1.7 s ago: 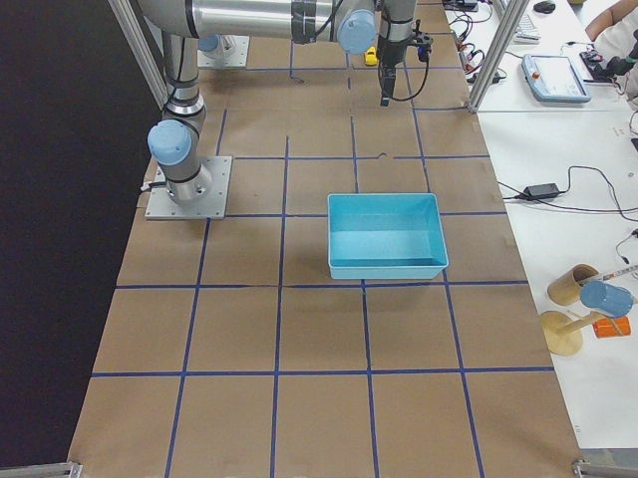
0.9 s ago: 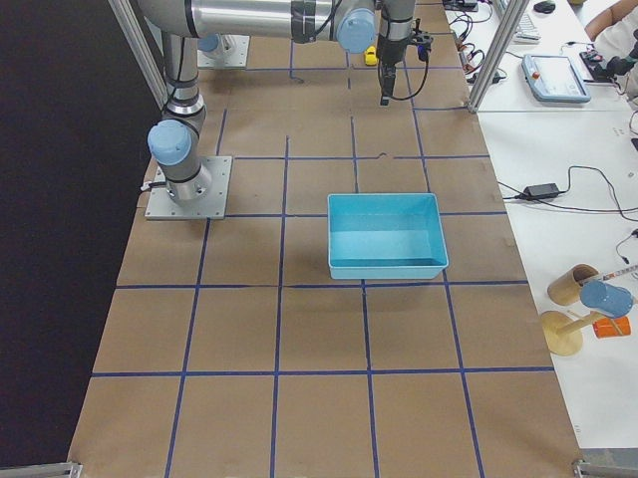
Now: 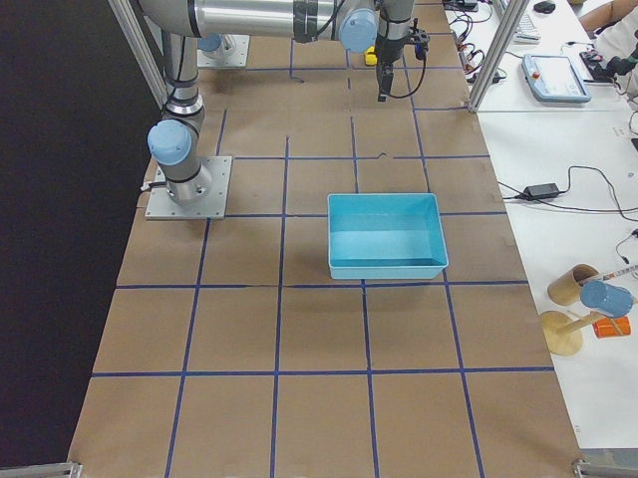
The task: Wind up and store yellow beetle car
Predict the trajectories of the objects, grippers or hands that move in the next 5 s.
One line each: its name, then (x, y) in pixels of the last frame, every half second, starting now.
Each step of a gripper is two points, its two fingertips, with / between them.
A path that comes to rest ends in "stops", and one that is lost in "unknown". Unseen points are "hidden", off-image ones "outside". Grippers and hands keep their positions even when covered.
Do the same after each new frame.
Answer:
robot's left gripper: outside outside (376, 17)/(354, 17) (382, 34)/(361, 33) (382, 46)/(362, 44) (378, 53)/(362, 51) (376, 50)/(366, 49) (377, 54)/(367, 53) stops
robot's right gripper: (380, 82)/(381, 101) (380, 84)/(381, 104) (381, 83)/(382, 102) (381, 81)/(383, 101) (379, 74)/(380, 94) (363, 70)/(363, 90) stops

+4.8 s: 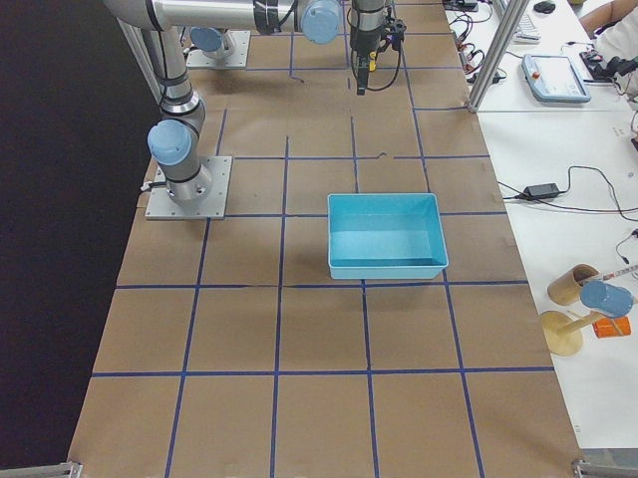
robot's left gripper: (375, 59)/(365, 57) (375, 56)/(365, 55) (375, 54)/(365, 53) (375, 52)/(366, 51) (375, 48)/(365, 47) (375, 47)/(365, 46) (376, 46)/(366, 45) stops

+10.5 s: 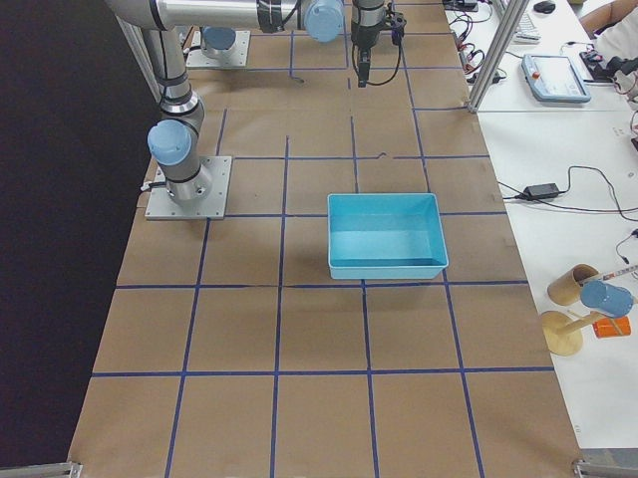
yellow beetle toy car: hidden hidden hidden hidden hidden (371, 102) (374, 125) (377, 149) stops
robot's left gripper: (372, 33)/(363, 33) (372, 32)/(363, 31) (371, 31)/(362, 30) (377, 25)/(359, 24) (380, 11)/(360, 13) outside/(361, 4) outside outside stops
robot's right gripper: (362, 65)/(362, 87) (362, 65)/(362, 87) (364, 65)/(364, 87) (363, 65)/(363, 87) (363, 66)/(363, 88) (363, 68)/(363, 90) (363, 69)/(363, 90) (363, 72)/(364, 94) (366, 85)/(377, 106) (364, 107)/(388, 119) (361, 124)/(387, 128)

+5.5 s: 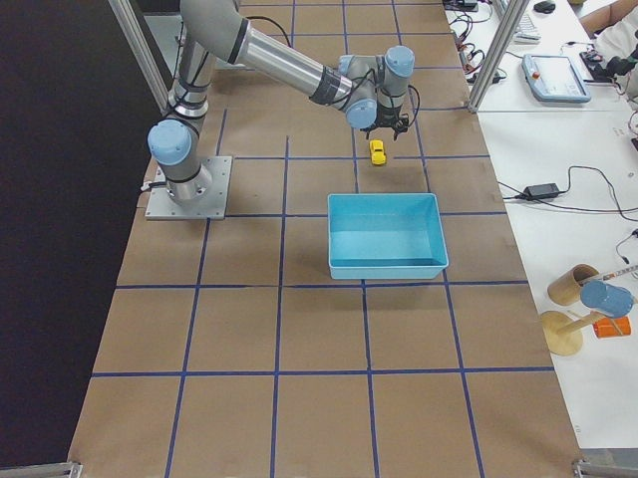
yellow beetle toy car: (377, 151) (378, 151) (379, 150) (380, 149) (384, 152) (390, 156) (391, 173) (389, 199) (385, 215) (378, 225) (370, 236)
robot's right gripper: (368, 139)/(394, 140) (363, 148)/(387, 149) (361, 151)/(384, 151) (372, 150)/(384, 150) (385, 139)/(398, 139) (388, 144)/(401, 149) (393, 166)/(401, 176) (390, 193)/(394, 205) (384, 219)/(385, 232) (372, 228)/(372, 240) (371, 221)/(371, 243)

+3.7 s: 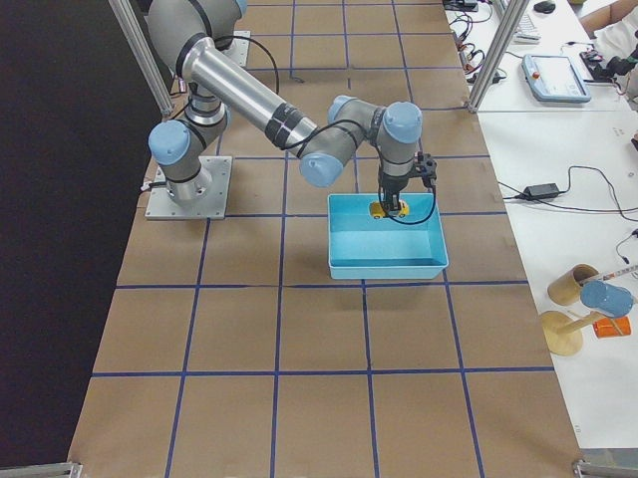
yellow beetle toy car: (389, 209) (382, 219) (375, 229) (369, 238) stops
robot's right gripper: (388, 205)/(390, 217) (380, 224)/(380, 237) (370, 227)/(371, 240) (373, 217)/(374, 242) (383, 185)/(383, 211) (381, 109)/(378, 131) (365, 81)/(359, 102) (359, 78)/(354, 98) (361, 77)/(356, 98) (362, 80)/(357, 101) (367, 82)/(363, 103)

